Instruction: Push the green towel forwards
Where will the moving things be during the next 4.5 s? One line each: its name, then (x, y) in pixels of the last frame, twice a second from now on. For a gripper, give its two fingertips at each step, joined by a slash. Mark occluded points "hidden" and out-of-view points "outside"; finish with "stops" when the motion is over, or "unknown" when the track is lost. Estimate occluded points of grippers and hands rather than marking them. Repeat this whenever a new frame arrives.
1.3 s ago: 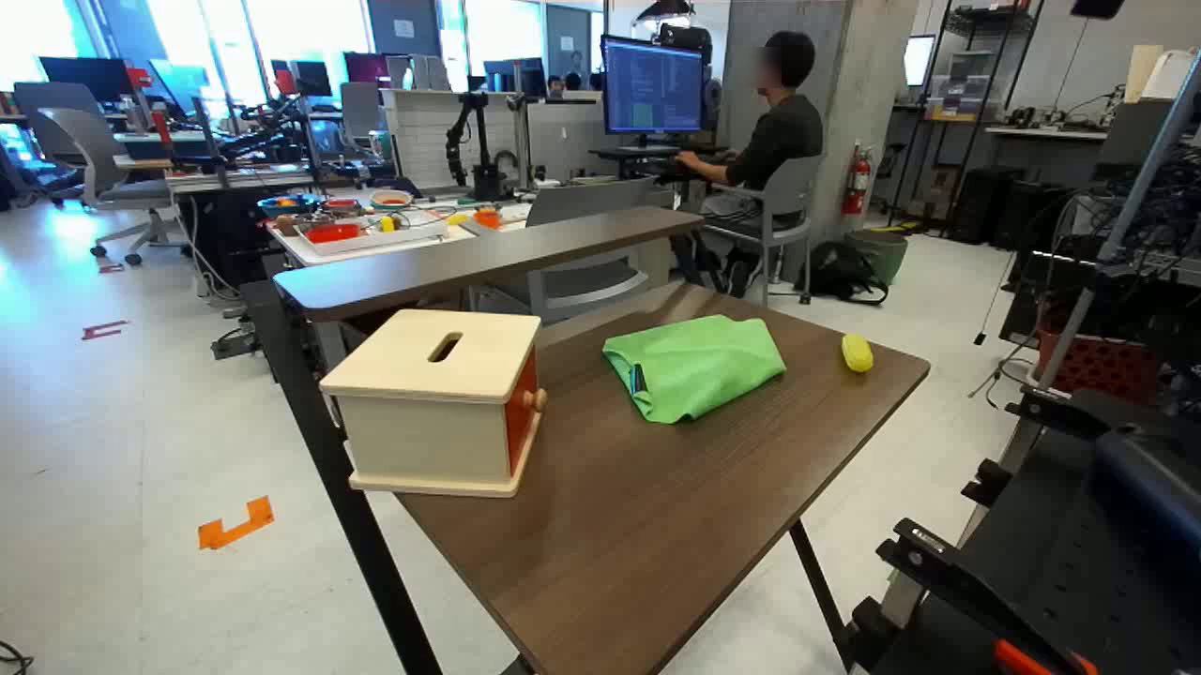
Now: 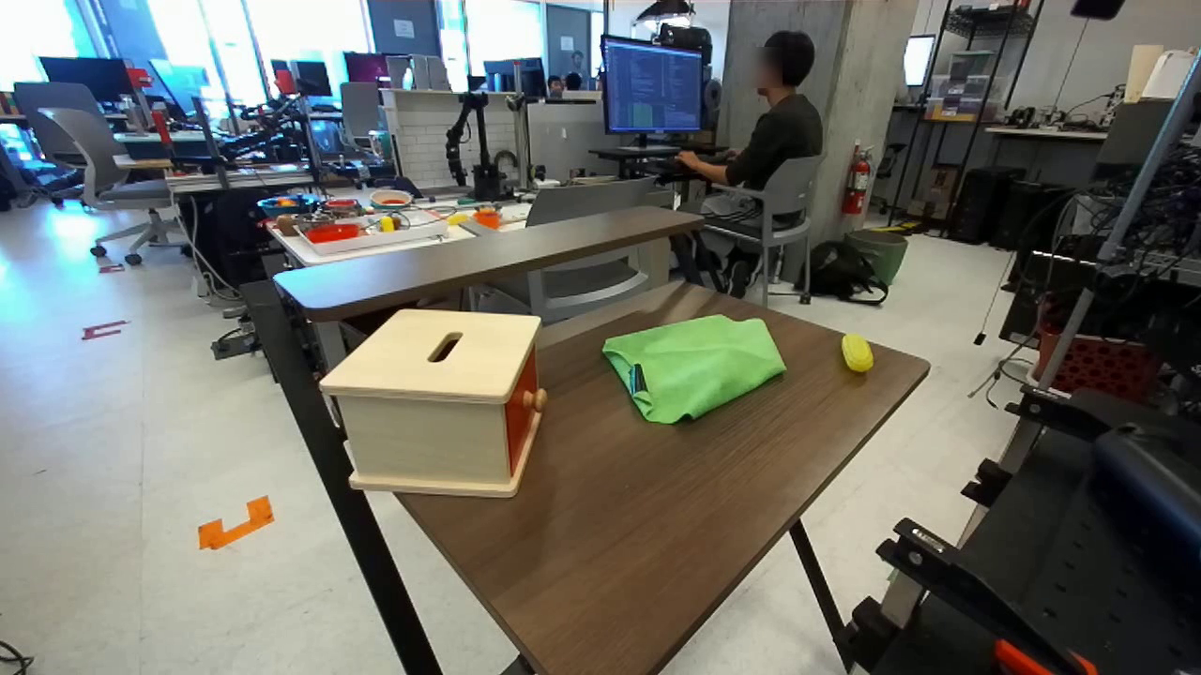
green towel: (696, 366) (696, 366) (696, 366) (696, 366) (696, 366) (700, 378) (708, 403) (716, 430) (736, 466) (747, 486)
robot gripper: outside outside (857, 196)/(919, 196) (764, 266)/(830, 270) (703, 320)/(768, 317) (672, 364)/(740, 355) (678, 398)/(748, 385) (685, 431)/(759, 414) (716, 461)/(794, 434) (732, 476)/(813, 444)

